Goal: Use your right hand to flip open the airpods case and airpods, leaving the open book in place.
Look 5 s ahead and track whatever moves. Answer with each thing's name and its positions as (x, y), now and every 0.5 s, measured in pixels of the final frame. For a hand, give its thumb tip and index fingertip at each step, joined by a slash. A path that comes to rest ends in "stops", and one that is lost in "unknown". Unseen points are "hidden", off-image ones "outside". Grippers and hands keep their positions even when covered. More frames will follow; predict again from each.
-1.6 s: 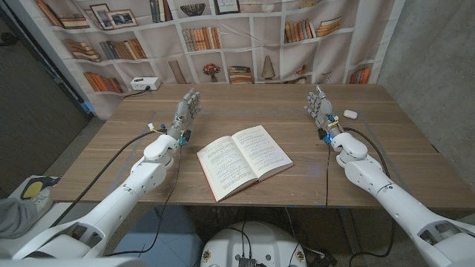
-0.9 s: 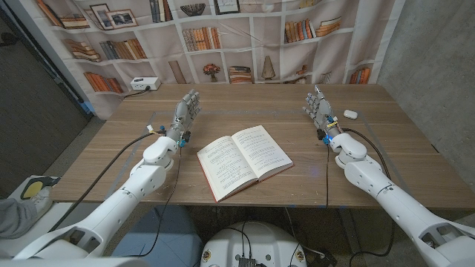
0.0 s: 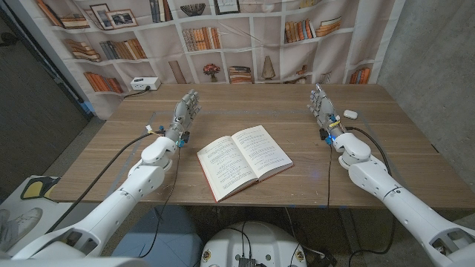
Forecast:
right robot hand: (317, 85)/(312, 91) (320, 82)/(318, 89) (323, 80)/(323, 86) (324, 80)/(326, 87) (324, 79)/(328, 86) (325, 79)/(330, 86) (325, 79)/(331, 86) (326, 79)/(332, 86) (327, 80)/(334, 87) (328, 81)/(336, 88) (329, 83)/(338, 89)

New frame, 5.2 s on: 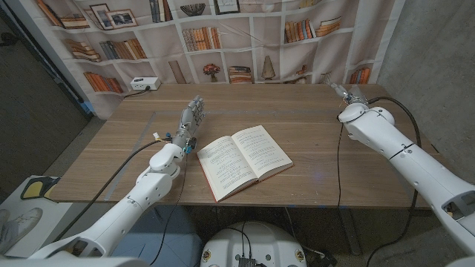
right robot hand: (330, 83)/(339, 90) (330, 85)/(341, 91) (331, 87)/(343, 92) (333, 86)/(344, 93) (335, 86)/(345, 94) (338, 88)/(350, 94) (341, 90)/(354, 94) (341, 89)/(363, 101) (343, 93)/(367, 103) (343, 95)/(368, 104) (343, 97)/(368, 105)

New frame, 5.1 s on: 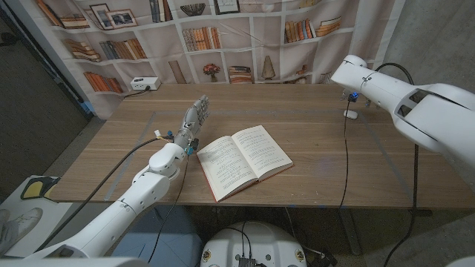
right robot hand: (343, 97)/(367, 105) (342, 98)/(366, 106) (340, 100)/(364, 107) (338, 100)/(361, 109) (336, 100)/(360, 109) (335, 102)/(358, 110) (335, 103)/(359, 110) (336, 104)/(360, 111) (338, 105)/(361, 111) (339, 107)/(361, 111) (339, 109)/(361, 113)

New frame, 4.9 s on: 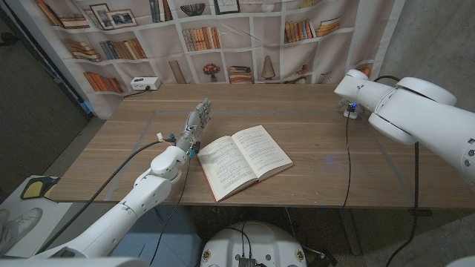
robot's right hand: (350, 110) (351, 112) (349, 111) (348, 112) (348, 114) (347, 115) (347, 116) (347, 117) (347, 118) stops

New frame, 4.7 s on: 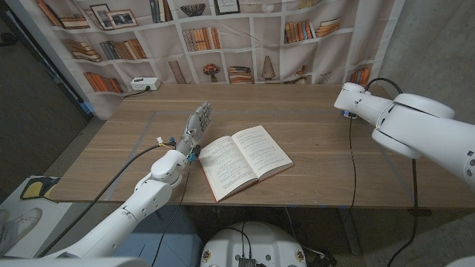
white AirPods case: (350, 114) hidden hidden hidden (355, 117) (357, 119) (355, 115) (355, 113) hidden hidden (337, 96)
left robot hand: (206, 102)/(209, 105) (206, 102)/(210, 104) (206, 102)/(210, 104) (207, 102)/(212, 104) (210, 102)/(214, 104) (210, 102)/(214, 104) (210, 101)/(213, 104) (209, 100)/(213, 102) (210, 98)/(213, 100) (211, 97)/(215, 98) (212, 96)/(216, 97)
right robot hand: (342, 113)/(357, 114) (344, 112)/(357, 114) (345, 112)/(358, 113) (347, 112)/(358, 113) (349, 115)/(360, 115) (351, 117)/(362, 116) (349, 113)/(360, 112) (348, 109)/(358, 107) (344, 104)/(352, 101) (339, 100)/(344, 96) (333, 96)/(334, 91)

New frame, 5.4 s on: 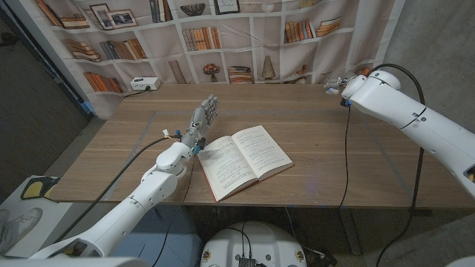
white AirPods case: (332, 90) (327, 87) (321, 85) (317, 84) (316, 85) (315, 85) (312, 83) (310, 82) (308, 83) (304, 85) (300, 87)
left robot hand: (212, 95)/(216, 97) (212, 96)/(216, 98) (213, 96)/(218, 98) (216, 94)/(219, 95) (219, 93)/(222, 93) (223, 91)/(226, 88) (225, 91)/(229, 85) (235, 90)/(235, 84) (244, 92)/(240, 85) (250, 94)/(243, 86) (255, 96)/(245, 88)
right robot hand: (328, 90)/(327, 86) (325, 87)/(321, 82) (321, 85)/(315, 81) (318, 85)/(312, 80) (318, 85)/(311, 80) (316, 85)/(310, 79) (314, 84)/(308, 78) (312, 83)/(306, 77) (310, 84)/(305, 77) (306, 86)/(301, 79) (302, 89)/(297, 81)

